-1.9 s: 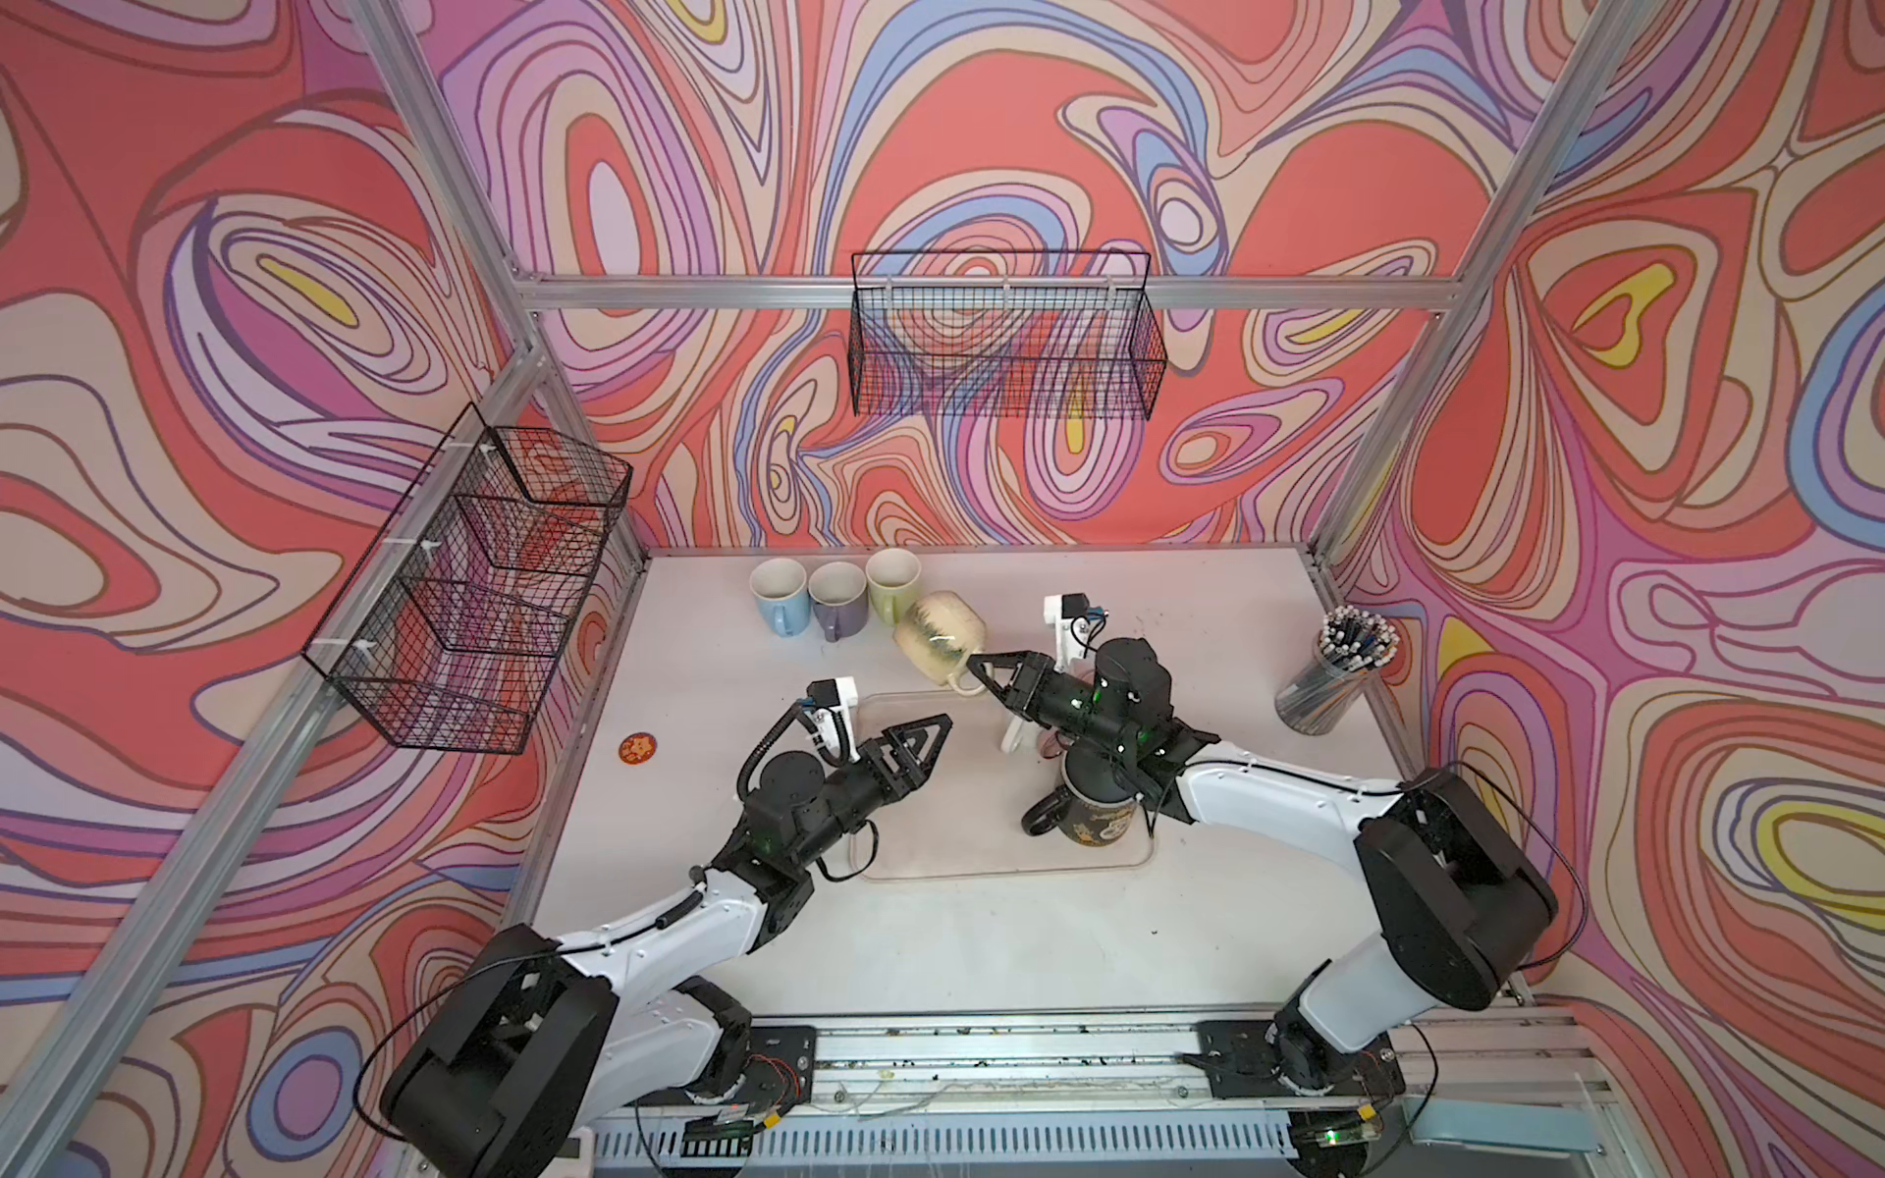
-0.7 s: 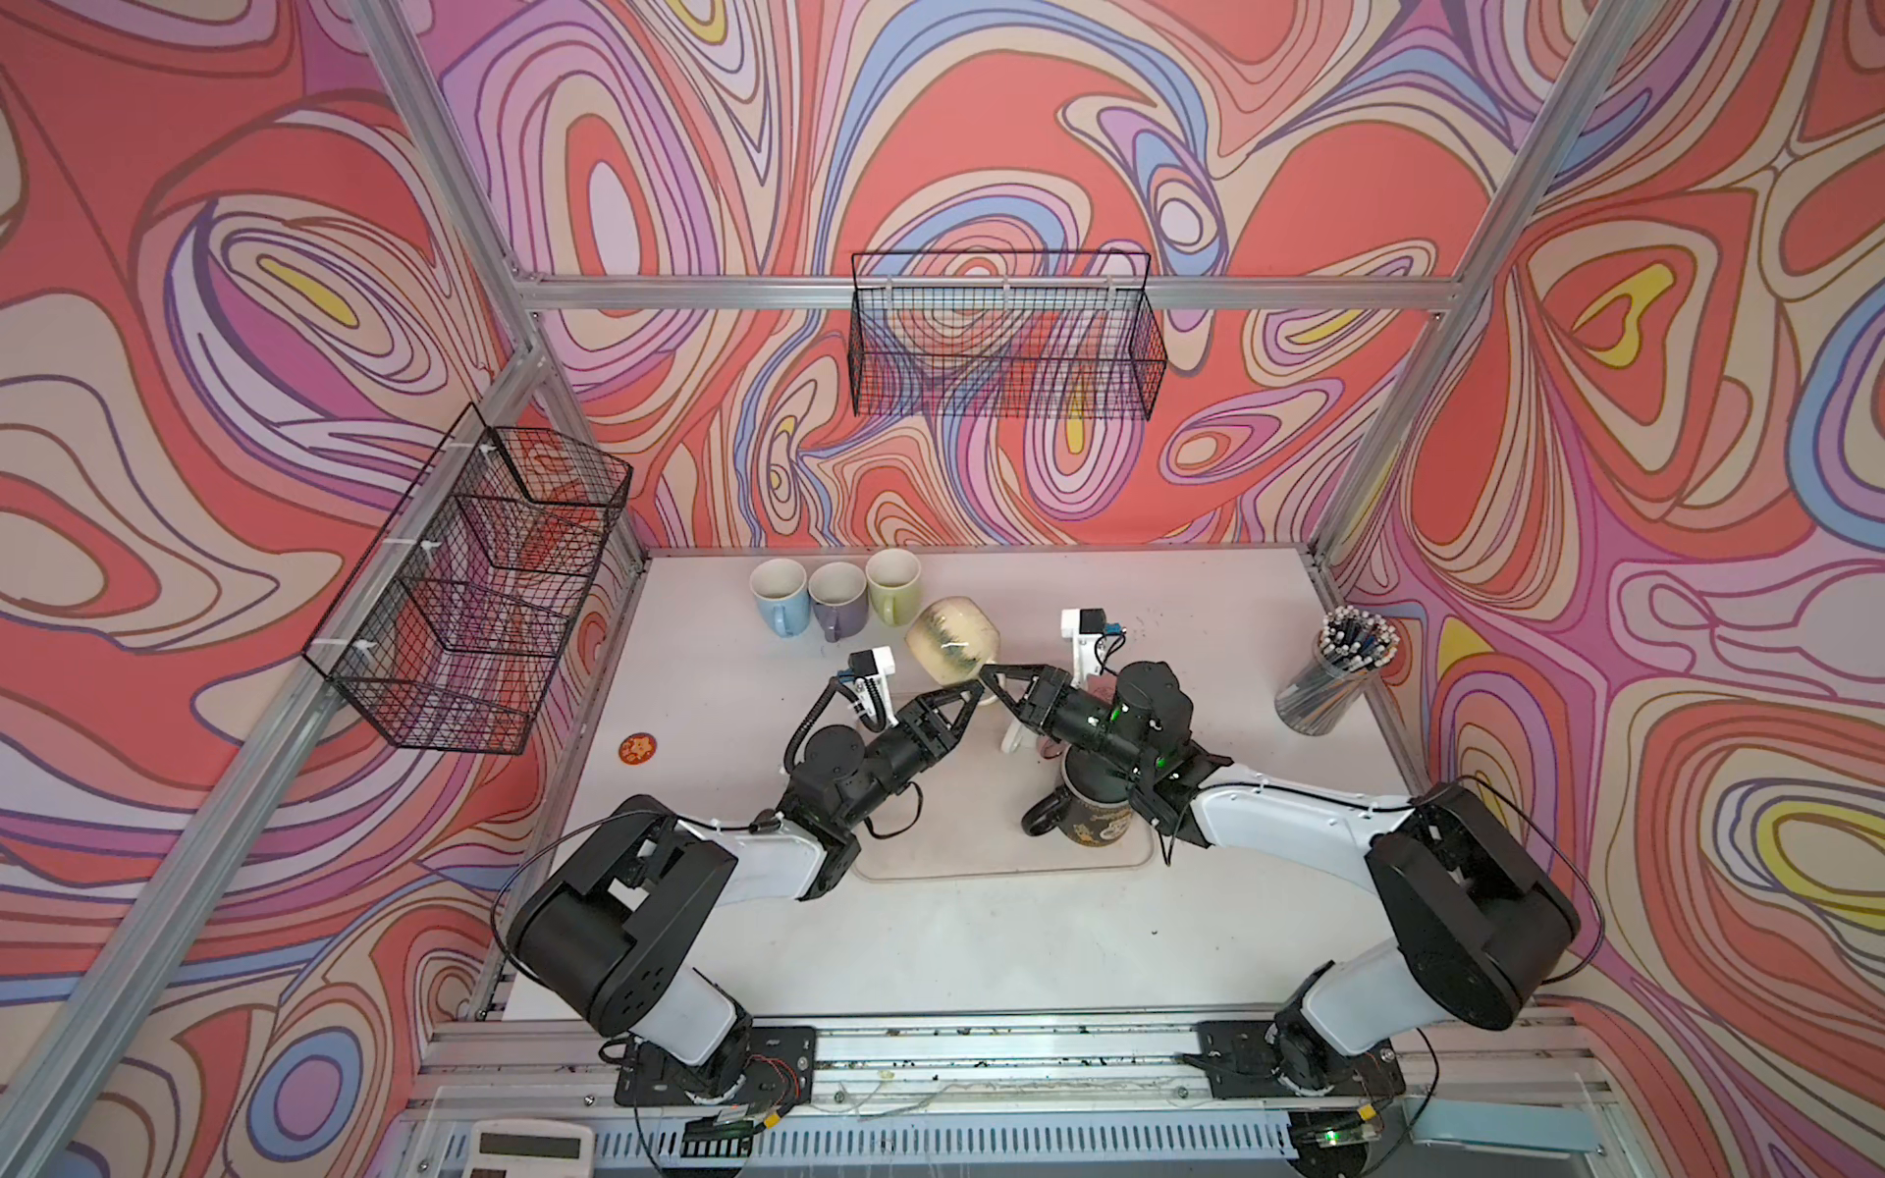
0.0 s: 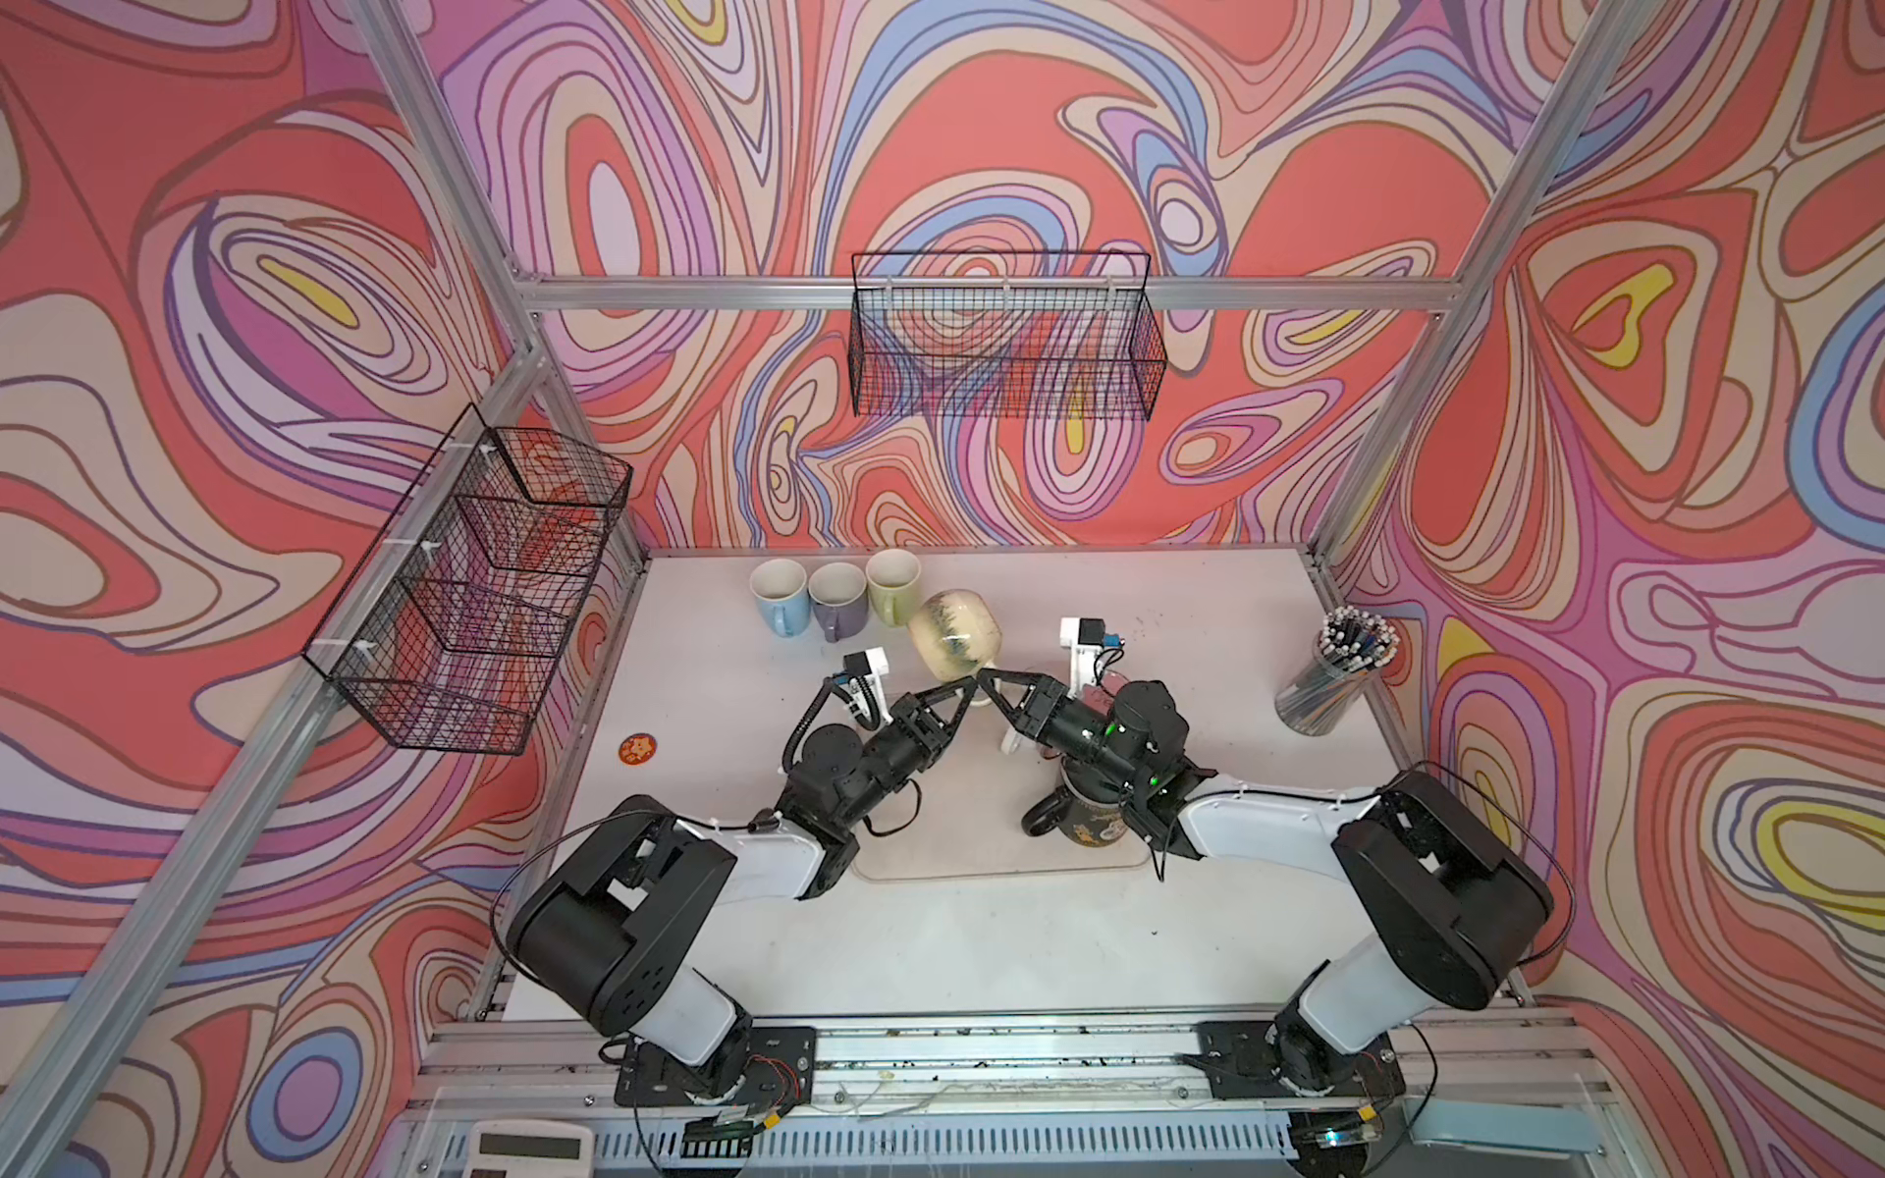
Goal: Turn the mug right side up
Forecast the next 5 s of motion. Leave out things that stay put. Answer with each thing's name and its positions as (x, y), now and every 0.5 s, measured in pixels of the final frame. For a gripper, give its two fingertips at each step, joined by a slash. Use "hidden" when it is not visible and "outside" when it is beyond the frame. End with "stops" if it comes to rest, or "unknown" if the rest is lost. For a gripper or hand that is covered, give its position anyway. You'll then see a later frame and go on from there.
beige mug: (954, 633) (948, 642) (942, 645) (941, 654) (937, 676) (929, 691) (928, 671) (925, 637) (942, 618) (961, 604) (963, 598)
robot's left gripper: (973, 688)/(975, 686) (969, 695)/(972, 690) (970, 700)/(973, 694) (968, 700)/(971, 695) (961, 734)/(965, 730) (936, 746)/(942, 740) (929, 718)/(939, 714) (910, 683)/(923, 681) (917, 665)/(930, 665) (944, 632)/(957, 634) (946, 626)/(957, 628)
robot's right gripper: (978, 676)/(980, 679) (972, 683)/(975, 685) (967, 688)/(969, 690) (965, 688)/(968, 691) (950, 715)/(961, 727) (962, 696)/(978, 705) (996, 678)/(1018, 681) (1017, 684)/(1043, 683) (1021, 701)/(1060, 694) stops

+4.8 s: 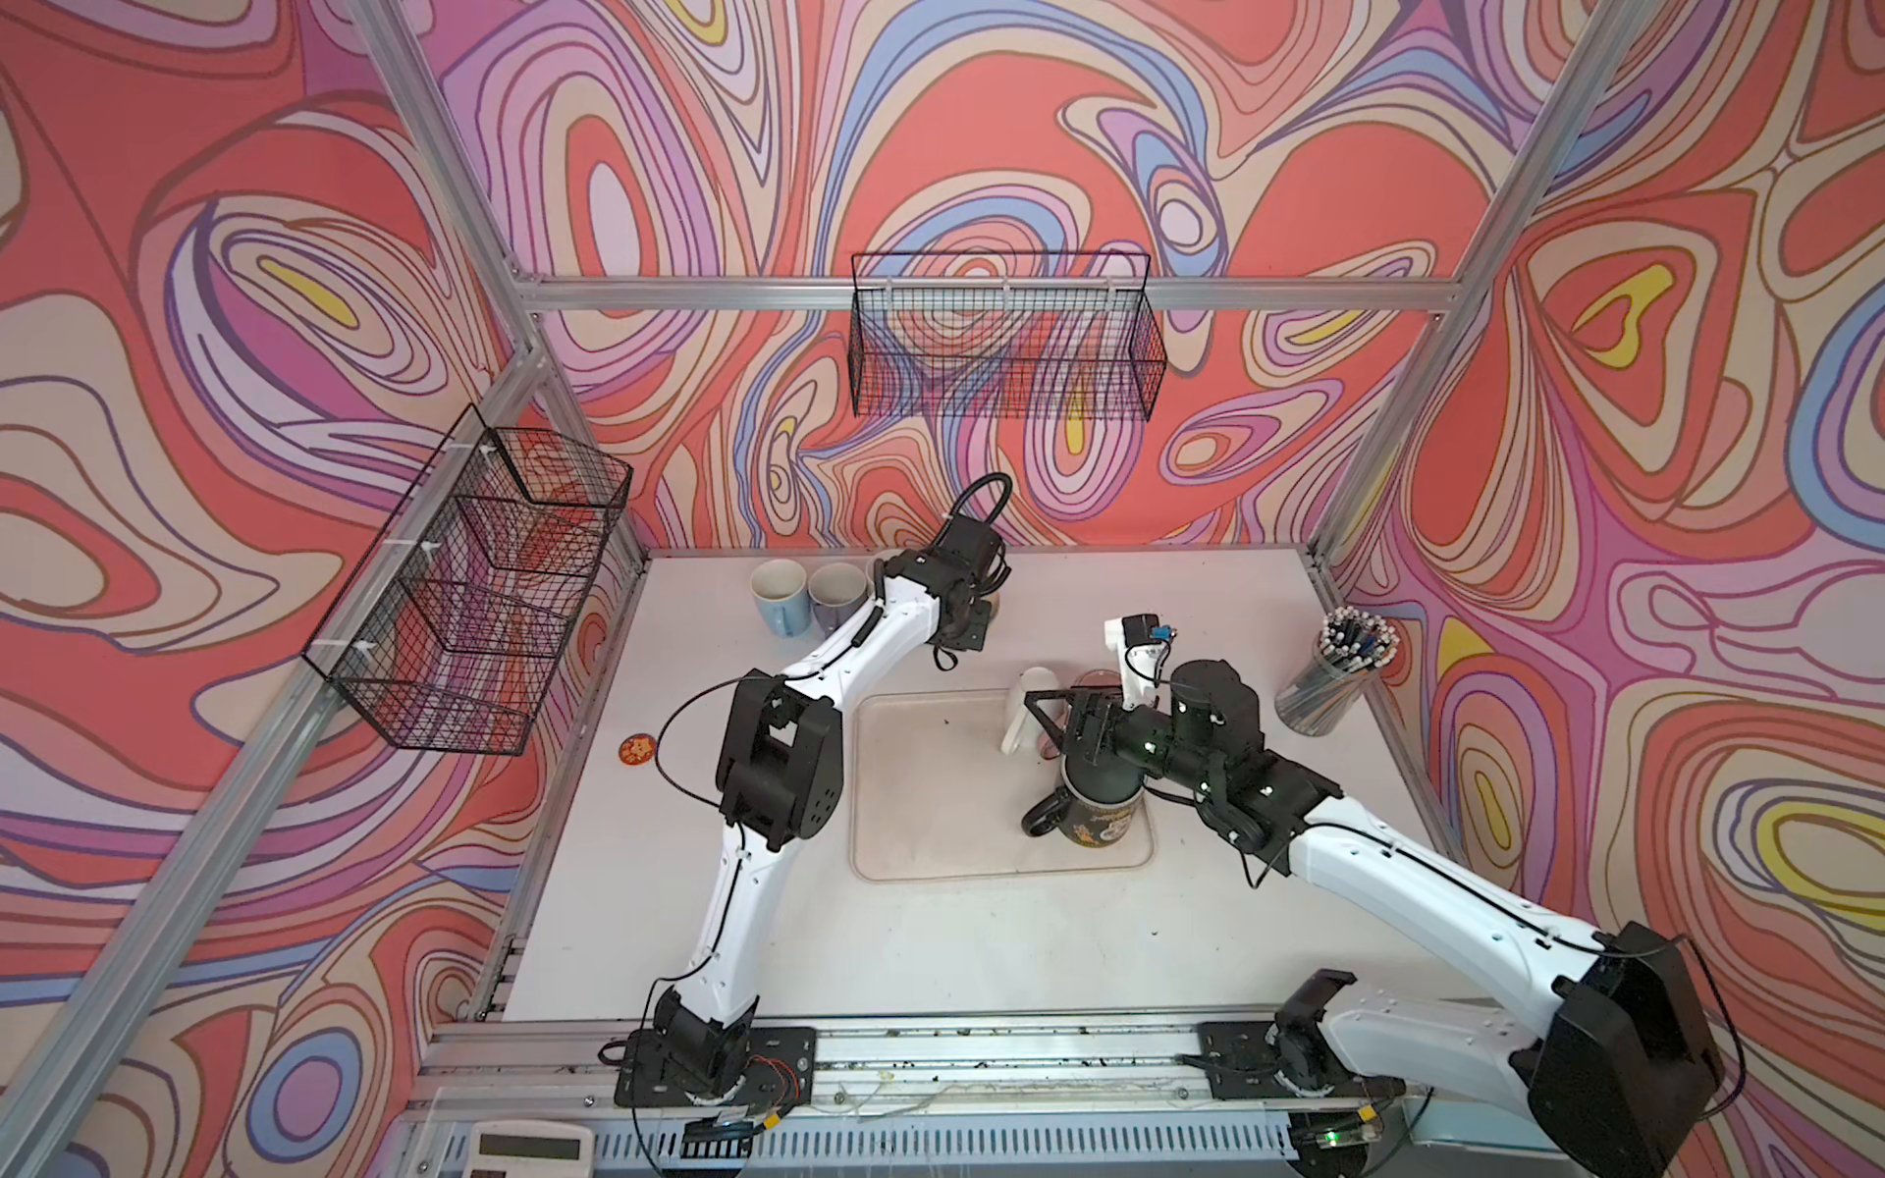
robot's left gripper: (947, 628)/(959, 630) (949, 622)/(960, 625) (942, 622)/(953, 624) (943, 618)/(954, 620) (942, 612)/(960, 615) (946, 602)/(975, 606) (952, 603)/(992, 614) (965, 713)/(1005, 734) (984, 713)/(1024, 734) (1007, 705)/(1043, 724) (1015, 704)/(1042, 718)
robot's right gripper: (1027, 697)/(1068, 693) (1030, 696)/(1071, 693) (1030, 696)/(1071, 693) (1027, 698)/(1069, 695) (1028, 700)/(1070, 697) (1029, 701)/(1072, 698) (1046, 686)/(1092, 683) (1075, 693)/(1125, 694) (1086, 705)/(1139, 709) (1097, 706)/(1156, 714) (1085, 700)/(1142, 708)

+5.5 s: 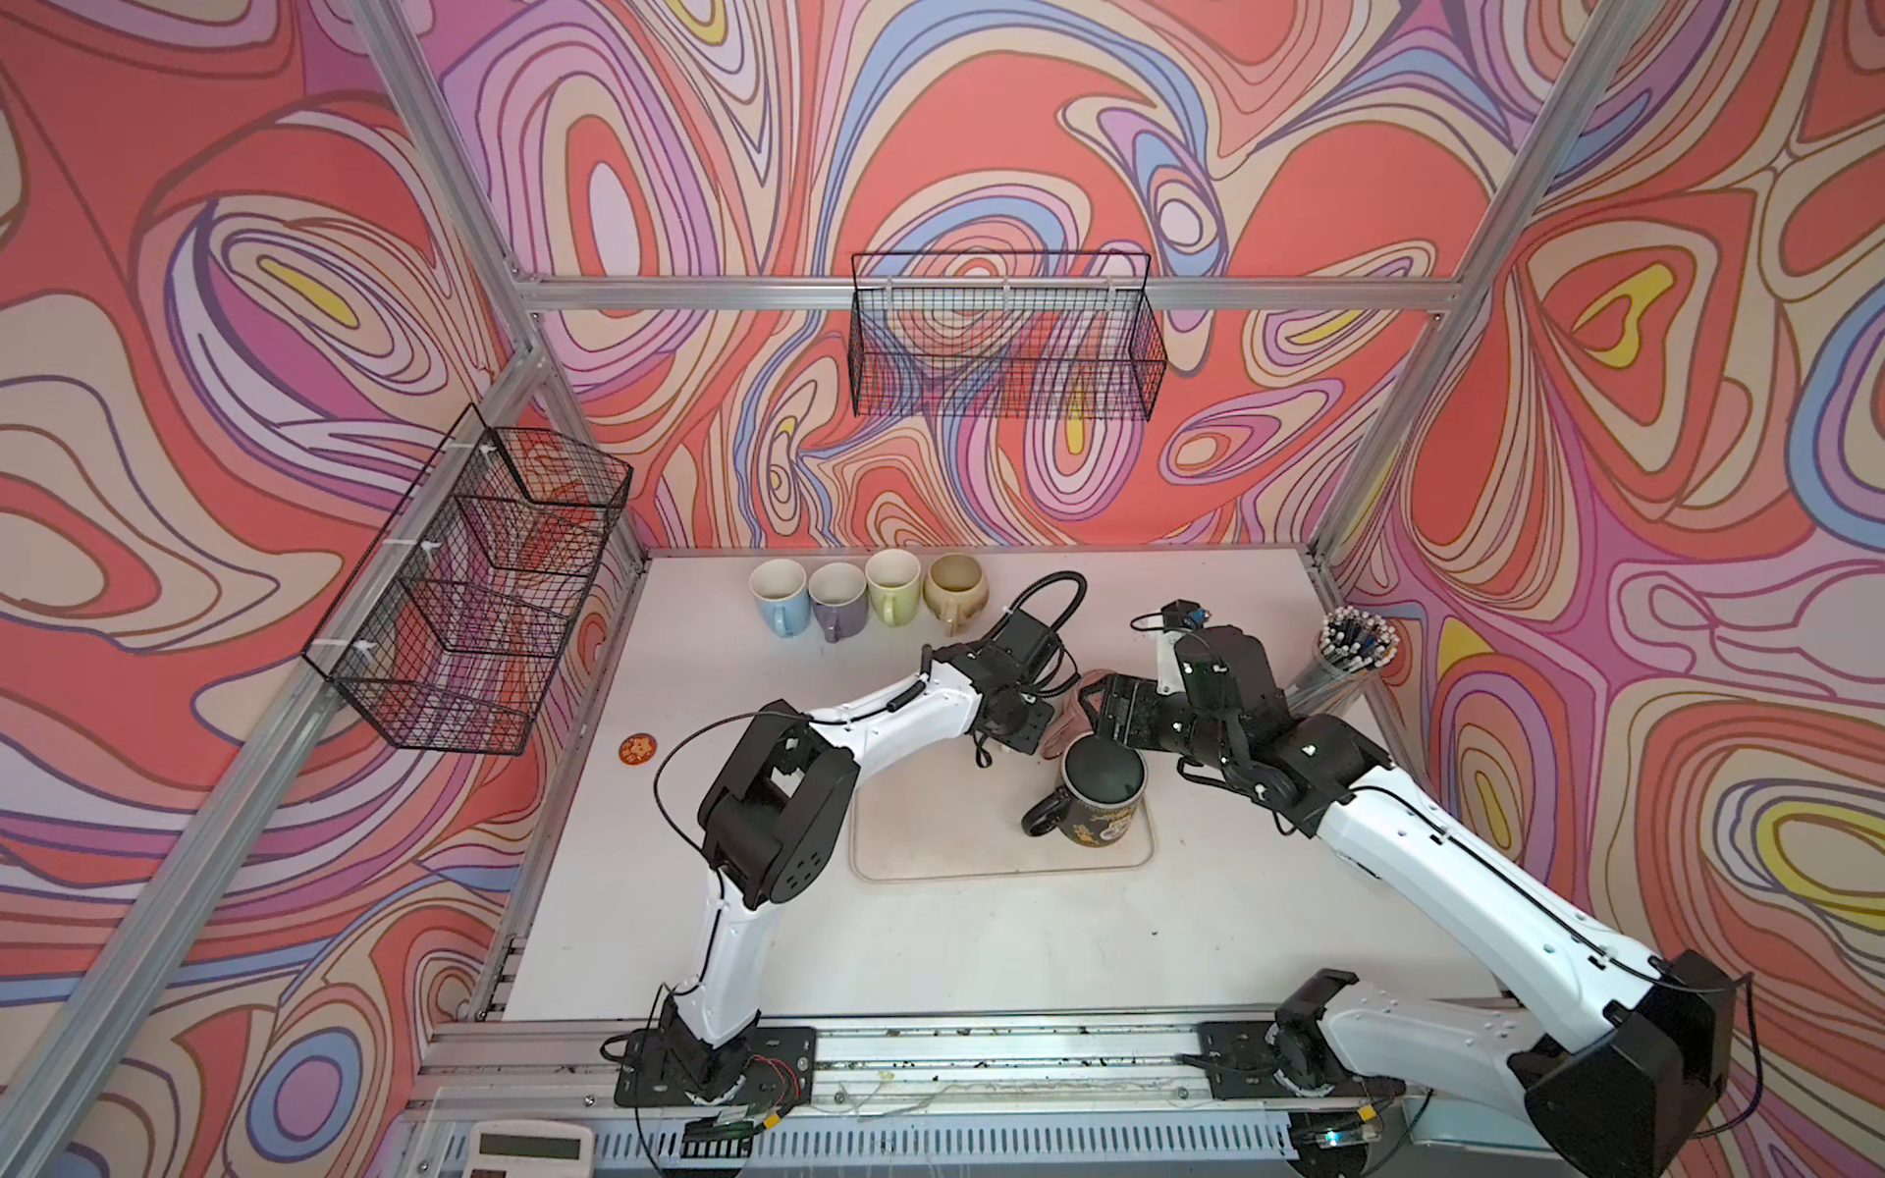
white mug: (1028, 710) (1028, 710) (1024, 701) (1015, 685) (990, 648) (960, 598) (965, 559) (964, 520) stops
robot's left gripper: (1014, 721)/(1031, 730) (1019, 729)/(1022, 731) (1012, 722)/(1020, 726) (1010, 704)/(1018, 708) (965, 685)/(974, 687) (957, 641)/(965, 640) (967, 604)/(973, 603) (974, 570)/(977, 569) stops
robot's right gripper: (1081, 694)/(1138, 702) (1089, 690)/(1145, 697) (1090, 692)/(1145, 698) (1092, 690)/(1147, 696) (1063, 690)/(1109, 687) (1026, 690)/(1052, 679) (1003, 677)/(1017, 665) (1015, 640)/(1020, 630) (1008, 596)/(1003, 590) (996, 574)/(991, 572) (989, 568)/(986, 569)

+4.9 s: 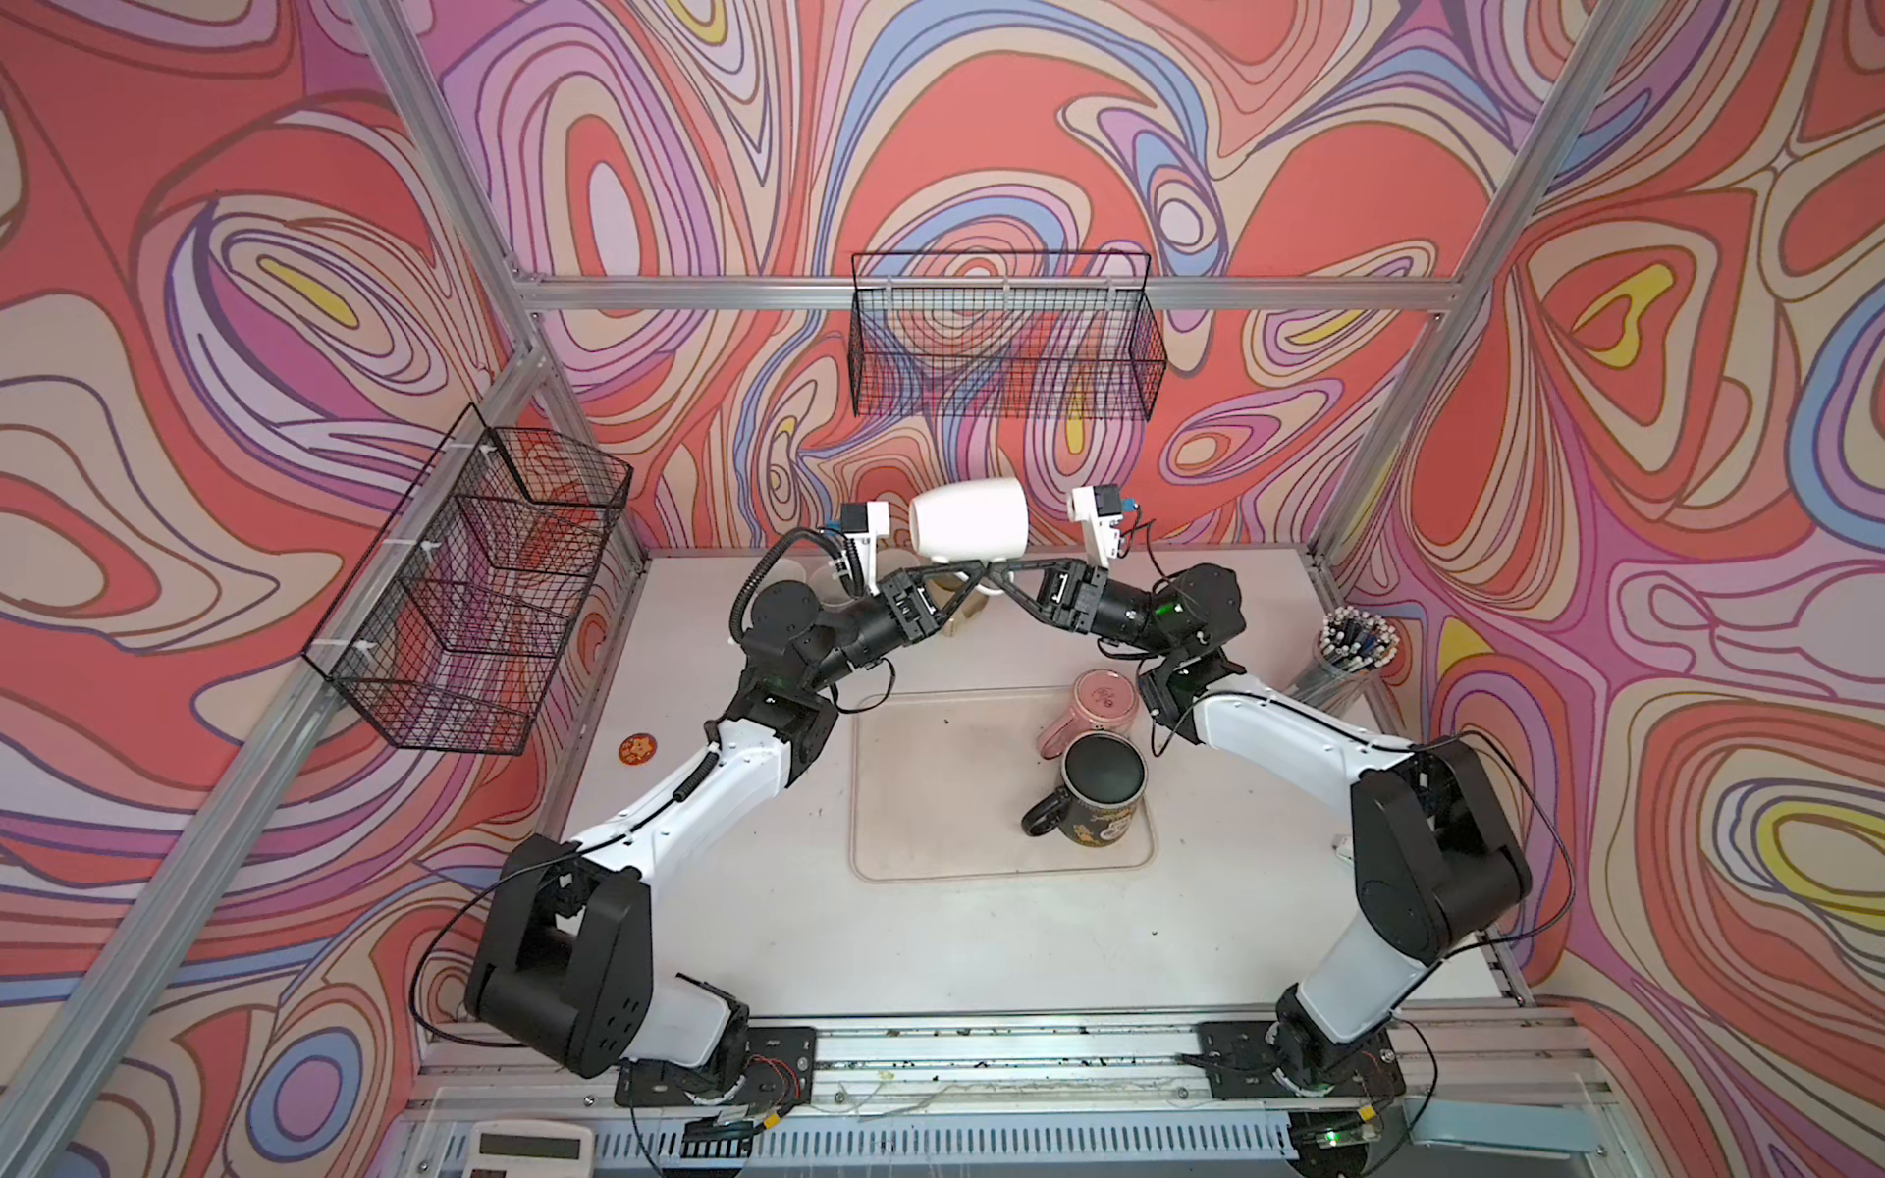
white mug: (969, 521) (969, 524) (969, 532) (973, 540) (978, 542) (993, 554) (1017, 559) (1037, 565) (1038, 575) (1028, 580) (1016, 580)
robot's left gripper: (982, 572)/(983, 570) (982, 574)/(985, 573) (982, 582)/(985, 581) (984, 600)/(991, 599) (983, 603)/(990, 601) (952, 619)/(980, 617) (880, 661)/(943, 662) (800, 718)/(880, 724) (791, 737)/(871, 745) stops
robot's right gripper: (991, 569)/(987, 569) (989, 568)/(988, 569) (988, 576)/(987, 577) (997, 580)/(996, 582) (999, 584)/(998, 585) (1012, 583)/(1013, 584) (1034, 588)/(1038, 589) (1042, 603)/(1048, 604) (1039, 604)/(1045, 604) (1032, 606)/(1038, 606) (1022, 605)/(1031, 604)

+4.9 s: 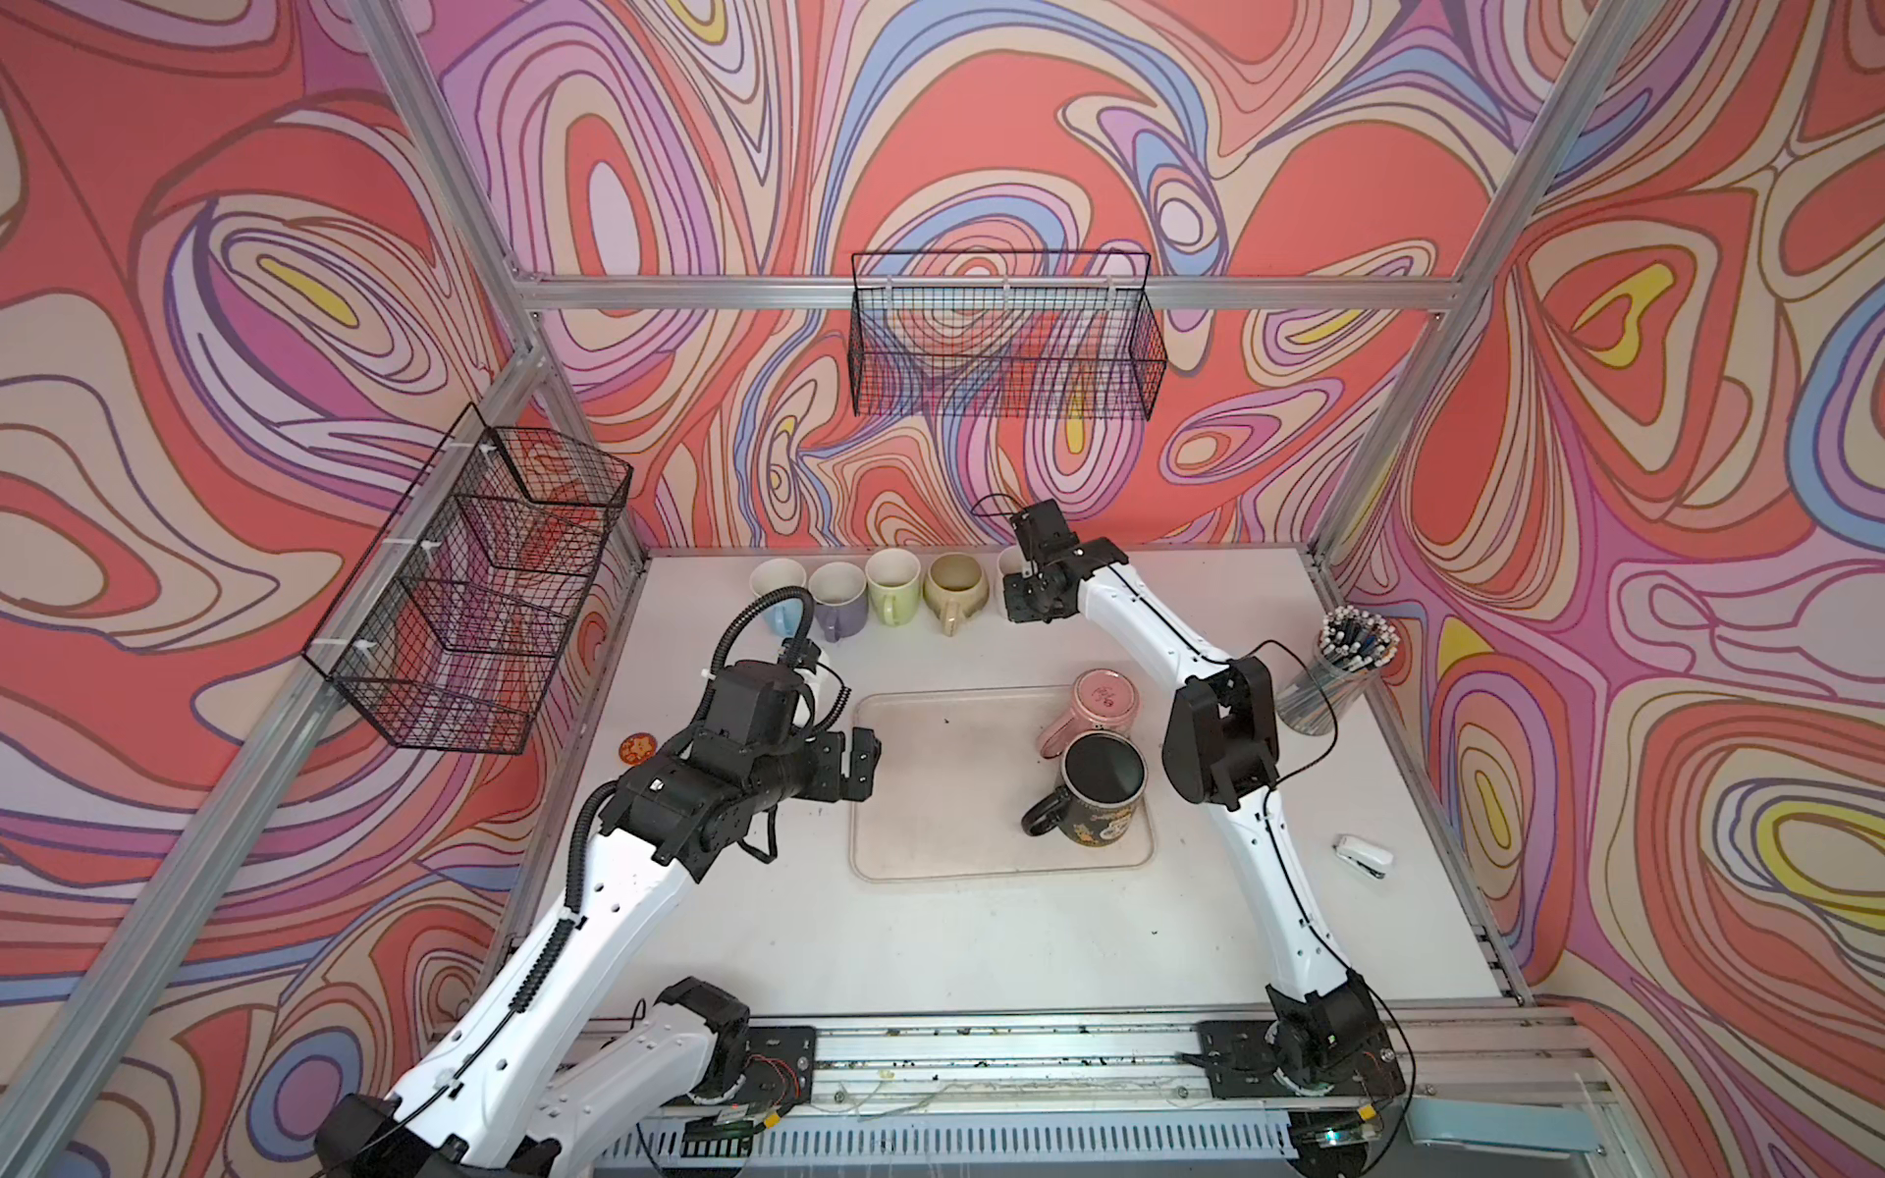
black skull mug: (1096, 792) (1096, 792) (1096, 792) (1096, 792) (1096, 792) (1096, 792) (1096, 792) (1096, 790) (1096, 784) (1091, 793) (1038, 748)
robot's left gripper: (799, 740)/(878, 749) (831, 751)/(899, 764) (895, 718)/(959, 746) (948, 719)/(1005, 752) (1006, 769)/(1046, 811) (1021, 782)/(1054, 819) (1041, 787)/(1067, 816) (1050, 794)/(1067, 812) (1058, 797)/(1067, 807) (1053, 806)/(1061, 816) (1025, 793)/(1035, 800)
robot's right gripper: (1024, 605)/(1030, 604) (1012, 614)/(1041, 610) (1042, 585)/(1085, 583) (1107, 626)/(1153, 635) (1118, 655)/(1161, 668) (1131, 664)/(1169, 684) (1132, 665)/(1169, 686) (1134, 665)/(1171, 686) (1134, 665)/(1171, 687) (1135, 665)/(1171, 687) (1143, 653)/(1179, 673)

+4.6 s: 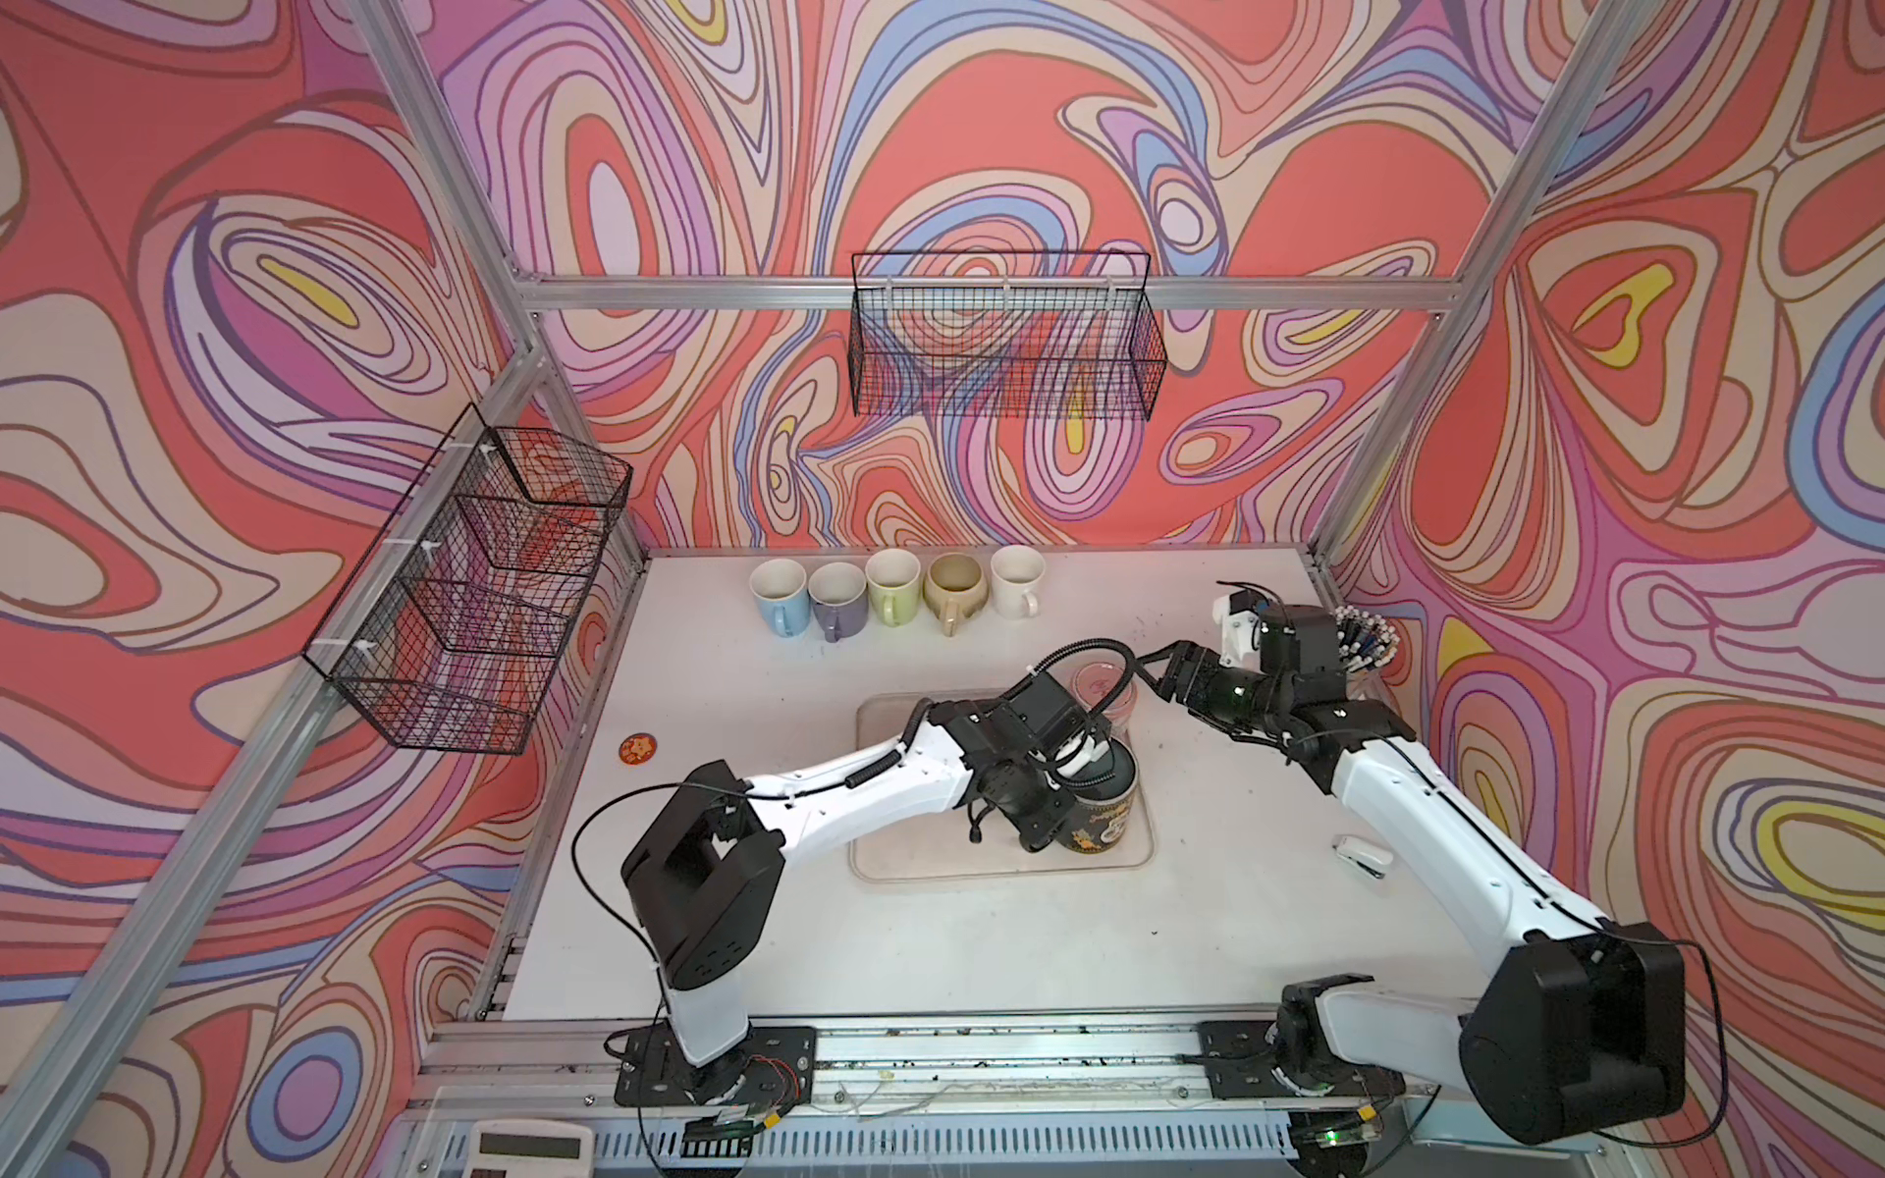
black skull mug: (1090, 795) (1025, 736) (953, 657) (922, 595) (925, 578) (923, 573) (918, 575) (914, 579) (930, 585) (970, 594) (1024, 601)
robot's left gripper: (1050, 809)/(1059, 819) (1008, 780)/(1018, 786) (914, 701)/(922, 698) (908, 646)/(912, 642) (908, 632)/(912, 629) (907, 624)/(910, 621) (909, 635)/(911, 632) (906, 633)/(908, 629) (896, 650)/(916, 632) (848, 651)/(894, 643) (784, 671)/(852, 652)
robot's right gripper: (1136, 664)/(1173, 686) (1140, 649)/(1174, 668) (1114, 657)/(1131, 674) (1021, 669)/(1029, 681) (969, 654)/(970, 661) (939, 638)/(934, 646) (930, 626)/(925, 635) (921, 629)/(919, 632) (930, 643)/(930, 646) (982, 648)/(985, 651) (1038, 646)/(1046, 647)

